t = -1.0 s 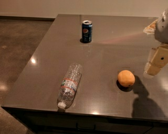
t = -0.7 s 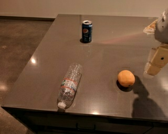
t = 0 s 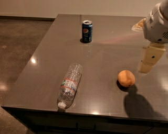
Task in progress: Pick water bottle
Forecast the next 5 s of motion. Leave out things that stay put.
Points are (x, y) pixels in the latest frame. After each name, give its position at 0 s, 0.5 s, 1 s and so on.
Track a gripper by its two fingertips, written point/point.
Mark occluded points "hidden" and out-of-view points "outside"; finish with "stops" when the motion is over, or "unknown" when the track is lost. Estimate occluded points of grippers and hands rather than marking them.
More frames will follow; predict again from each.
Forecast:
clear plastic water bottle: (70, 85) (70, 85) (70, 85) (70, 85) (70, 85) (70, 85) (70, 85) (70, 85) (70, 85) (67, 81) (66, 74)
robot gripper: (132, 29)/(141, 75) (111, 33)/(128, 76) (91, 38)/(116, 76) (76, 46)/(108, 78) (65, 56)/(103, 81) (61, 60)/(100, 82) (58, 65)/(97, 83) (61, 71)/(90, 84) (64, 76)/(82, 84) (65, 72)/(79, 80) (65, 64)/(78, 73)

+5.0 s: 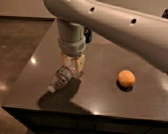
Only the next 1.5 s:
clear plastic water bottle: (66, 74) (67, 62) (70, 55) (71, 52)
robot gripper: (65, 64)/(78, 73) (69, 53)/(81, 63) (72, 47)/(83, 57) (74, 44)/(84, 55)

